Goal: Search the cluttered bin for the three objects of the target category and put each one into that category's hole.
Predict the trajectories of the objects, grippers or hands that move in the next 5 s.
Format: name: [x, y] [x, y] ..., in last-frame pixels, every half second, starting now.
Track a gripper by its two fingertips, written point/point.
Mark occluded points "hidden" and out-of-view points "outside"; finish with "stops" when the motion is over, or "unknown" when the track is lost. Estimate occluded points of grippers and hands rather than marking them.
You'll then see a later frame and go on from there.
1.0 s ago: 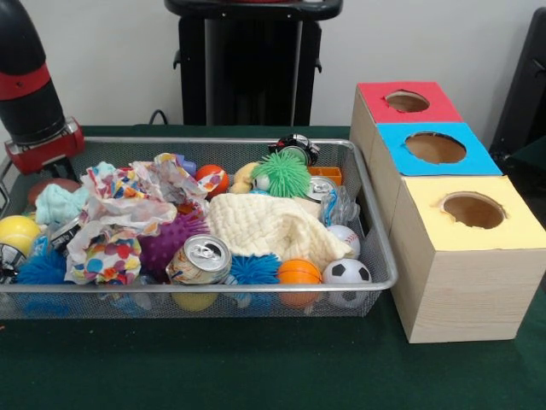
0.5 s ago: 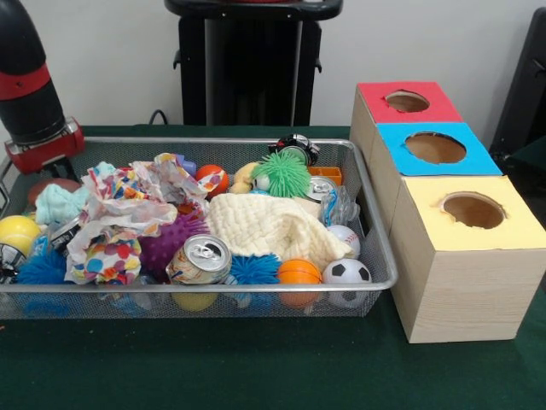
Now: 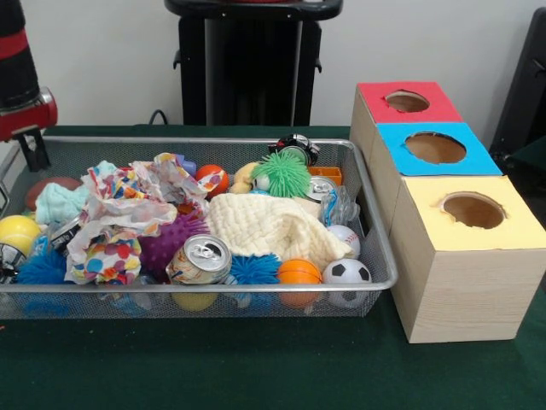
gripper: [38, 173]/[38, 173] [21, 156]/[21, 156] [36, 165]/[36, 165] [70, 182]/[70, 182] [70, 181]/[70, 181] [73, 171]/[52, 185] [71, 172]/[50, 185] [70, 173]/[45, 183] [64, 172]/[36, 175] [61, 166]/[34, 165] [56, 165]/[32, 159]

